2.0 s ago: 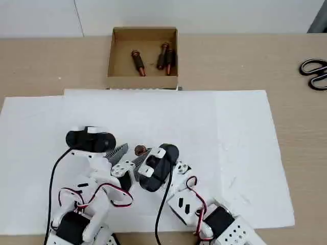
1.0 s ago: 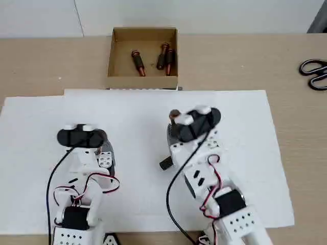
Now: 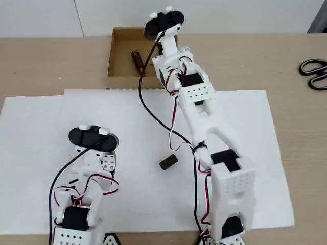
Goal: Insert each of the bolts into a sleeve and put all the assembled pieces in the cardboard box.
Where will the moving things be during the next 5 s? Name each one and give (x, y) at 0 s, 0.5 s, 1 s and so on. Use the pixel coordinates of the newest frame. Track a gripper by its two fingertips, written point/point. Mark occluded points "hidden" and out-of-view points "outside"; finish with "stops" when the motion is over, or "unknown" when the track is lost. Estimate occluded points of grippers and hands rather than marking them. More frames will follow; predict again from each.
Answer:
left gripper: (111, 135)/(115, 136) (111, 135)/(115, 136) (107, 134)/(111, 135) (89, 130)/(93, 131) (80, 128)/(84, 129) stops
right gripper: (156, 47)/(164, 44) (150, 58)/(159, 55) (151, 71)/(163, 67) (160, 103)/(173, 100) (165, 131)/(178, 125) (170, 148)/(183, 140) (169, 154)/(184, 145) (164, 159)/(180, 148) (158, 165)/(175, 153) (158, 168)/(176, 156) (162, 167)/(176, 158)

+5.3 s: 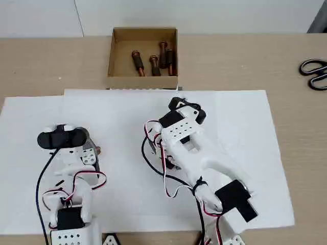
dark cylindrical sleeve: (170, 163) (170, 159) (174, 153) hidden (253, 158) (264, 163) (273, 167) (270, 172) (267, 175) stops
left gripper: (80, 128)/(84, 129) (80, 128)/(84, 129) (85, 129)/(90, 130) (88, 133)/(92, 134) (73, 134)/(77, 137) (72, 141)/(74, 145) (71, 143)/(72, 154) (80, 128)/(81, 143) (84, 130)/(85, 146) (82, 130)/(84, 145) (81, 130)/(82, 144)
right gripper: (166, 165)/(175, 159) (165, 161)/(174, 155) (177, 154)/(186, 149) (216, 150)/(225, 148) (248, 155)/(258, 156) (259, 159)/(269, 161) (268, 163)/(278, 165) (265, 169)/(274, 171) (263, 171)/(272, 173) stops

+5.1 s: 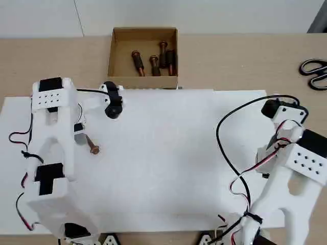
copper-colored bolt: (90, 142) (93, 144) (96, 148) (97, 148) (97, 144) (99, 138) (100, 132) (103, 134) (108, 137) (122, 138) (137, 145)
dark cylindrical sleeve: (267, 175) (267, 175) (267, 174) (266, 172) (259, 168) (247, 161) (235, 155) hidden hidden (153, 165) (149, 168)
left gripper: (80, 130)/(81, 144) (88, 134)/(89, 149) (97, 138)/(98, 154) (101, 142)/(101, 153) (102, 140)/(103, 146) (102, 132)/(105, 137) (103, 125)/(106, 128) (101, 126)/(106, 127) (102, 128)/(107, 127) (114, 130)/(120, 128) (131, 139)/(138, 136)
right gripper: (263, 171)/(272, 173) (263, 171)/(272, 173) (263, 171)/(272, 173) (261, 169)/(271, 171) (254, 165)/(264, 166) (242, 161)/(252, 161) (230, 157)/(240, 156) (202, 154)/(212, 151) (171, 154)/(180, 149) (149, 169)/(157, 163) (146, 172)/(154, 166)

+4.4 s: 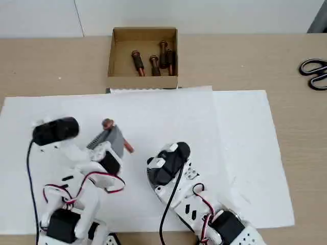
copper-colored bolt: (118, 136) (137, 145) (137, 145) (137, 146) (139, 144) (147, 159) (150, 162) (151, 164) (151, 166) hidden hidden
dark cylindrical sleeve: (154, 164) (149, 168) (149, 169) (155, 162) (153, 164) hidden hidden hidden hidden hidden hidden
left gripper: (110, 128)/(116, 126) (131, 139)/(137, 136) (131, 139)/(138, 137) (131, 140)/(138, 137) (132, 137)/(139, 134) (141, 152)/(150, 151) (143, 156)/(153, 158) (141, 155)/(155, 164) (131, 149)/(148, 165) (114, 141)/(126, 152) (98, 134)/(104, 138)
right gripper: (150, 168)/(158, 162) (146, 172)/(154, 165) (146, 173)/(153, 166) (152, 166)/(159, 159) (149, 168)/(157, 161) (149, 168)/(157, 161) (149, 168)/(157, 161) (149, 168)/(157, 161) (155, 161)/(163, 155) (169, 144)/(177, 139) (182, 126)/(191, 122)

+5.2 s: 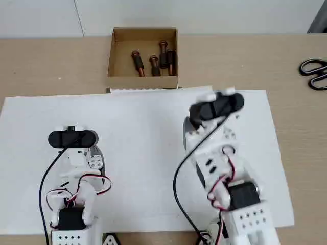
left gripper: (91, 131)/(95, 133) (98, 132)/(102, 134) stops
right gripper: (188, 119)/(197, 116) (160, 67)/(169, 64) (150, 54)/(158, 50) (151, 61)/(159, 56) (152, 60)/(162, 54) (154, 52)/(167, 48) (186, 57)/(200, 54) (228, 85)/(241, 83) (226, 127)/(235, 127) (222, 136)/(227, 135) (220, 134)/(224, 133)

